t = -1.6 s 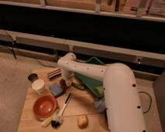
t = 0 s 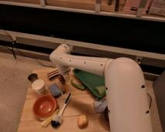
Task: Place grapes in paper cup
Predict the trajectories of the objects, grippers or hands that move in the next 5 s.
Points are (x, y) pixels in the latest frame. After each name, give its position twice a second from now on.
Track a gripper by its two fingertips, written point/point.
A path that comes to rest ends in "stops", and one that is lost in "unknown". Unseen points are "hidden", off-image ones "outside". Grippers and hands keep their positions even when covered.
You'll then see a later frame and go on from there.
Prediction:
dark red grapes: (62, 80) (61, 80) (61, 80) (57, 76) (54, 72) (46, 70) (36, 71) (27, 72) (25, 75) (26, 78) (27, 80)
robot's right gripper: (69, 82)/(64, 75) (66, 79)/(65, 77) (67, 80)/(64, 77) (63, 76)/(63, 75) (60, 72)/(60, 71) (51, 68)/(51, 67) (40, 68)/(39, 68) (32, 72)/(31, 71) (30, 74)/(29, 74) (31, 77)/(30, 76) (32, 79)/(32, 78)

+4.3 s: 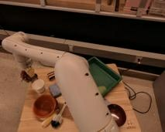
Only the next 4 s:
dark red grapes: (26, 77) (26, 79) (28, 80) (32, 81) (34, 81) (35, 81) (37, 81) (40, 81) (50, 81)
robot's right gripper: (31, 76)/(31, 75) (32, 78)/(31, 77) (33, 79)/(32, 79) (38, 80)/(37, 79) (41, 80)/(40, 79) (42, 80)/(41, 80) (46, 83)/(42, 77) (49, 85)/(41, 73) (50, 85)/(41, 72)

